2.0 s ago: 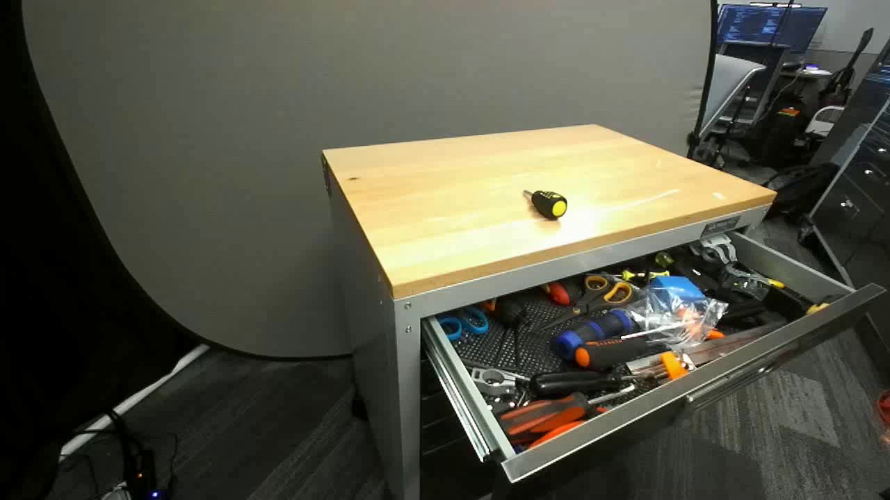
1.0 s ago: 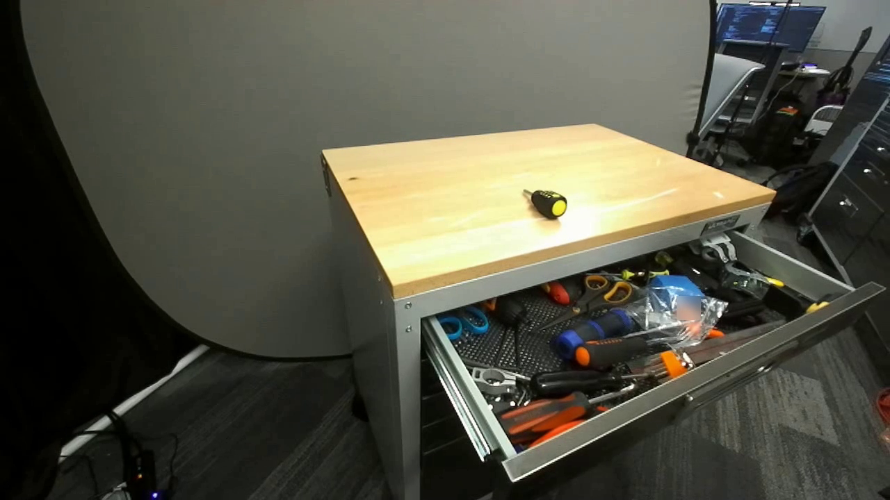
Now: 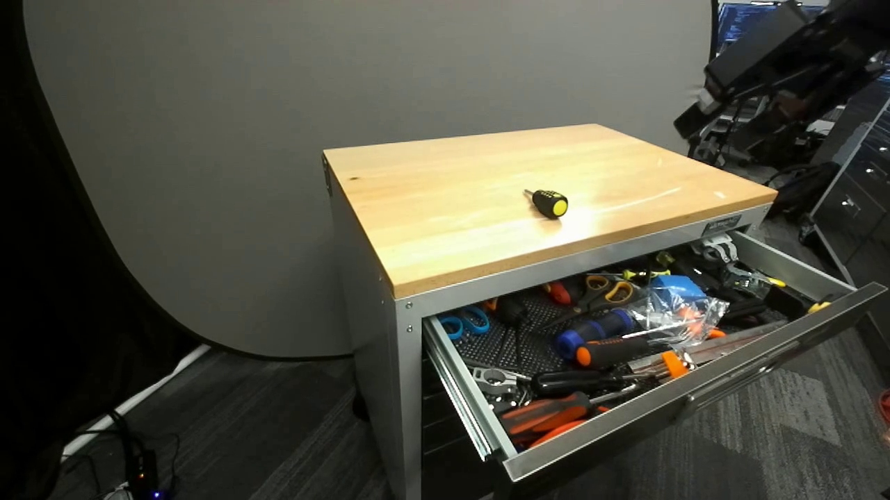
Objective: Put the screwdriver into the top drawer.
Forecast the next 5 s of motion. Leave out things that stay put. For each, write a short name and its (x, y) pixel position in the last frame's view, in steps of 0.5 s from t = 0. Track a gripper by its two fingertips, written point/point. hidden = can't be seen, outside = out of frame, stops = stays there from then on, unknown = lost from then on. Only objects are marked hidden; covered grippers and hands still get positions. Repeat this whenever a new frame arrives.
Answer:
stubby black and yellow screwdriver: (548, 204) (548, 204) (548, 204) (551, 203) (554, 202) (594, 203) (677, 235) (712, 253) (697, 283) (688, 313) (678, 342)
gripper: (734, 145)/(682, 134) (646, 177)/(594, 160) (590, 165)/(540, 152) (587, 201)/(540, 197) (568, 200)/(546, 199) (598, 199)/(581, 199) (691, 240)/(673, 242) (722, 252)/(705, 254) (707, 283)/(688, 287) (737, 284)/(694, 293) (797, 319)/(759, 337)

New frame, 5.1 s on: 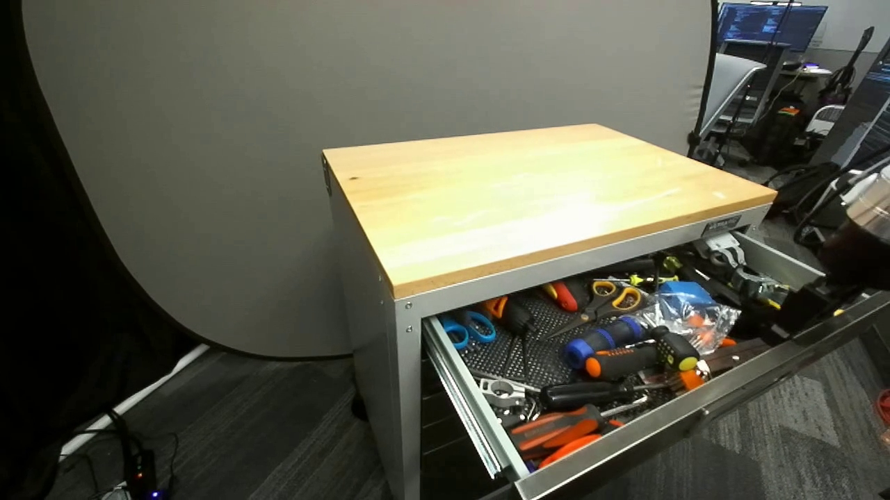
stubby black and yellow screwdriver: (676, 350) (697, 366) (701, 371) (701, 371) (701, 371) (700, 370) (681, 353) (645, 325) (627, 310) (614, 299) (603, 290)
metal tool drawer: (638, 342) (658, 359) (662, 363) (662, 362) (662, 362) (661, 362) (643, 346) (612, 320) (596, 306) (584, 295) (575, 287)
gripper: (807, 323)/(771, 344) (838, 317)/(806, 344) outside/(883, 312) outside outside outside/(877, 387) (847, 369)/(838, 370) (780, 346)/(775, 347) (755, 330)/(750, 330) (736, 318)/(731, 318) (723, 309)/(718, 309)

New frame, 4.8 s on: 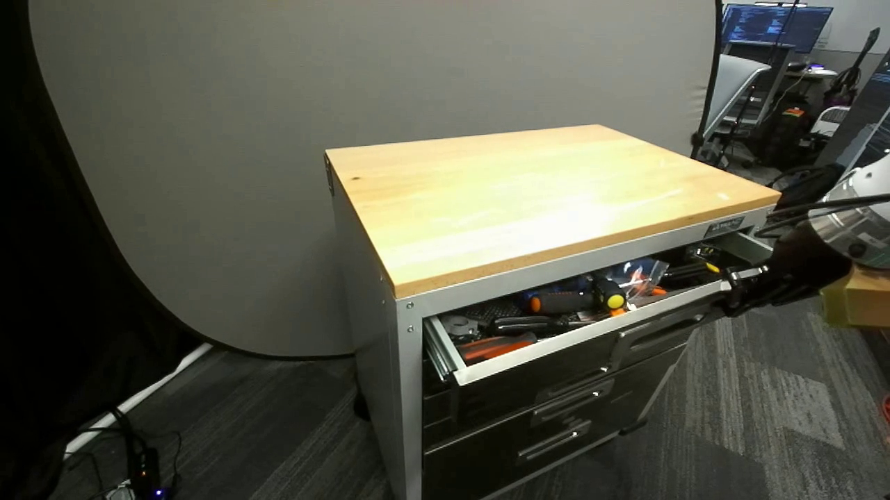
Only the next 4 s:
stubby black and yellow screwdriver: (606, 292) (598, 289) (588, 283) (578, 276) hidden hidden hidden hidden hidden
metal tool drawer: (577, 289) (571, 285) (564, 279) (556, 272) (547, 264) stops
gripper: (726, 311)/(721, 311) (720, 308)/(715, 307) (713, 303)/(708, 302) (701, 289)/(697, 289) (658, 262)/(653, 262) (628, 249)/(624, 249) (673, 213)/(656, 216) (760, 172)/(725, 190) (801, 152)/(770, 172)

